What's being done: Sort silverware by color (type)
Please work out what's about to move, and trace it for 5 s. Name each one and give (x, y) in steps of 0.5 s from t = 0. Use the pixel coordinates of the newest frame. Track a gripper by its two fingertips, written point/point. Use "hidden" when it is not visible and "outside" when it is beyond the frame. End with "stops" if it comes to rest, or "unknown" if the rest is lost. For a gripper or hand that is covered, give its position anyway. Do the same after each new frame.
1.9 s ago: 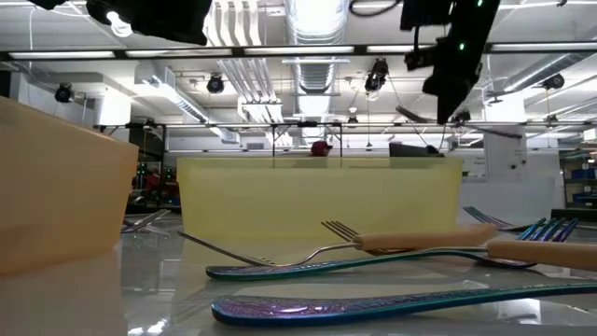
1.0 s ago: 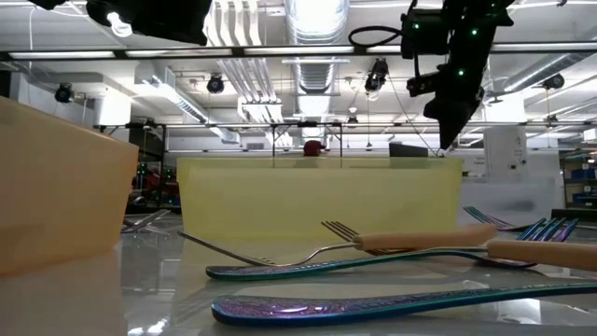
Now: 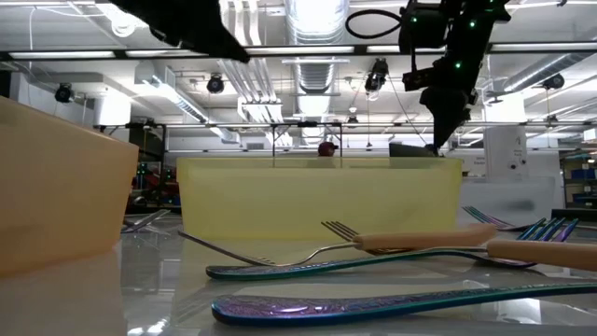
iridescent fork: (162, 220) (162, 220) (162, 220) (162, 220) (162, 220) (164, 220) (166, 219) hidden (274, 103) hidden hidden
robot's left gripper: (242, 58)/(248, 60) (181, 143)/(185, 147) (174, 189)/(176, 190) (180, 206)/(183, 207) (177, 216)/(180, 218) (176, 222)/(179, 224) (181, 221)/(181, 221) (198, 181)/(198, 181) (272, 110)/(272, 110) (299, 162)/(299, 161) (306, 153)/(311, 151)

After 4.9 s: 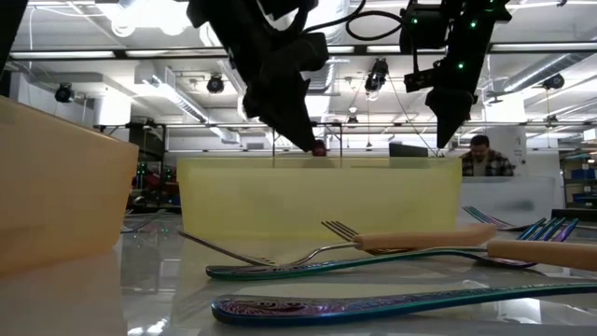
gray-handled fork: (541, 225) (541, 225) (541, 225) (541, 225) (541, 225) (542, 225) (543, 225) (544, 225) (525, 168) (487, 143) (459, 166)
robot's left gripper: (310, 149)/(313, 148) (289, 158)/(294, 156) (269, 135)/(273, 134) (257, 42)/(265, 42) (229, 14)/(236, 12) outside outside outside outside outside outside
robot's right gripper: (443, 145)/(444, 143) (477, 148)/(478, 148) (523, 151)/(525, 151) (556, 154)/(560, 155) (575, 190)/(578, 190) (585, 208)/(589, 208) (582, 225)/(586, 225) (591, 233)/(591, 233) (516, 152)/(516, 152) (457, 139)/(457, 139) (448, 158)/(450, 157)

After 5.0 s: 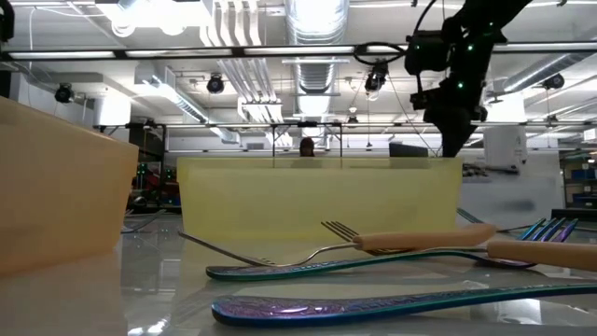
wooden-handled fork: (104, 228) (104, 228) (104, 228) (104, 228) (104, 228) (104, 228) (104, 228) (114, 203) (185, 95) (84, 2) (33, 82)
robot's left gripper: outside (100, 80)/(103, 65) (58, 141)/(69, 134) (60, 168)/(71, 166) (51, 195)/(61, 197) (52, 215)/(61, 218) (46, 233)/(53, 236) (86, 208)/(88, 209) (176, 105)/(177, 103) outside outside
robot's right gripper: (448, 158)/(450, 157) (431, 150)/(435, 149) (432, 150)/(438, 149) (432, 150)/(438, 149) (433, 150)/(438, 149) (433, 150)/(438, 149) (433, 151)/(438, 149) (437, 152)/(442, 150) (449, 154)/(453, 152) stops

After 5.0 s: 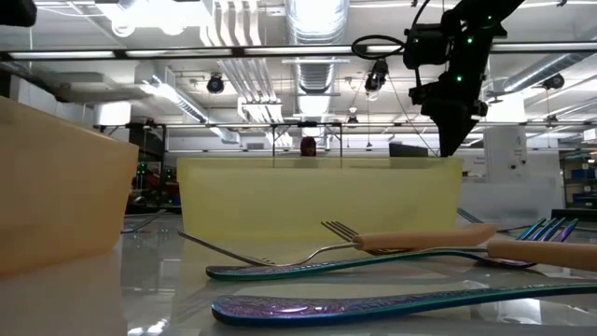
yellow plastic bin: (319, 198) (319, 198) (319, 198) (319, 198) (319, 198) (319, 198) (317, 198) (307, 198) stops
iridescent fork: (526, 226) (526, 226) (526, 226) (526, 226) (526, 226) (526, 226) (518, 216) (456, 159) (341, 99) (310, 141) hidden
robot's left gripper: outside outside outside (143, 7)/(132, 4) (137, 3)/outside outside outside (175, 29)/(175, 22) outside (171, 13)/(173, 4) (89, 126)/(91, 119)
robot's right gripper: (447, 154)/(451, 152) (451, 155)/(455, 154) (508, 168)/(510, 169) (517, 175)/(517, 178) (523, 184)/(523, 185) (543, 234)/(544, 231) (538, 231)/(538, 231) (426, 143)/(426, 144) (315, 89)/(315, 89) (311, 134)/(313, 134) (342, 98)/(344, 100)

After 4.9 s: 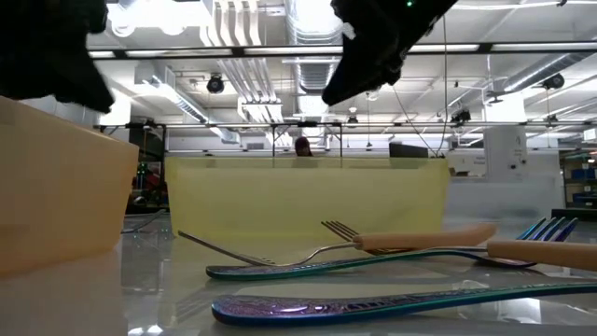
iridescent fork: (119, 228) (119, 228) (118, 228) (116, 227) (113, 227) (118, 212) (175, 125) (239, 60) (266, 94) (292, 129) hidden
robot's left gripper: (109, 113)/(112, 106) (65, 151)/(68, 145) (42, 193)/(49, 189) (70, 228)/(78, 225) (74, 244)/(77, 245) (98, 229)/(98, 229) (162, 155)/(162, 155) (265, 21)/(265, 21) (302, 86)/(302, 86) (297, 138)/(297, 138) (298, 133)/(299, 129)
robot's right gripper: (329, 102)/(332, 104) (364, 77)/(367, 80) (371, 93)/(373, 95) (371, 94)/(373, 96) (371, 94)/(373, 96) (373, 95)/(375, 96) (379, 92)/(380, 94) (379, 84)/(381, 86) (392, 84)/(393, 85) (402, 89)/(403, 90) (413, 96)/(414, 97)

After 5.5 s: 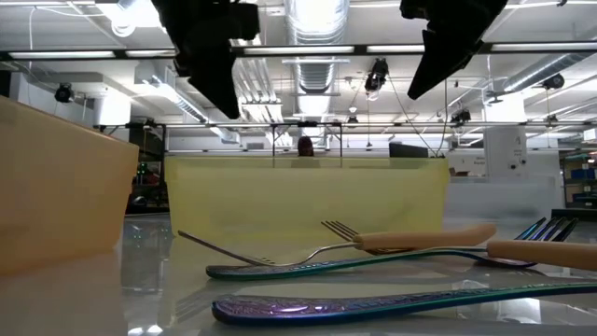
iridescent fork: (149, 215) (149, 215) (149, 215) (149, 215) (149, 215) (149, 215) (189, 167) (228, 119) (268, 72) (296, 88) (325, 105)
robot's left gripper: (235, 118)/(237, 118) (175, 144)/(180, 144) (154, 182)/(159, 182) (154, 193)/(161, 196) (153, 212)/(161, 216) (153, 223)/(156, 224) (157, 220)/(158, 220) (195, 165)/(195, 165) (271, 71)/(271, 71) (312, 91)/(312, 91) (326, 100)/(326, 100)
robot's right gripper: (413, 96)/(414, 97) (412, 96)/(413, 97) (411, 95)/(412, 96) (411, 95)/(412, 96) (411, 95)/(412, 96) (411, 95)/(412, 96) (411, 95)/(412, 96) (411, 95)/(412, 96) (366, 72)/(369, 75) (347, 46)/(352, 49) (335, 73)/(343, 75)

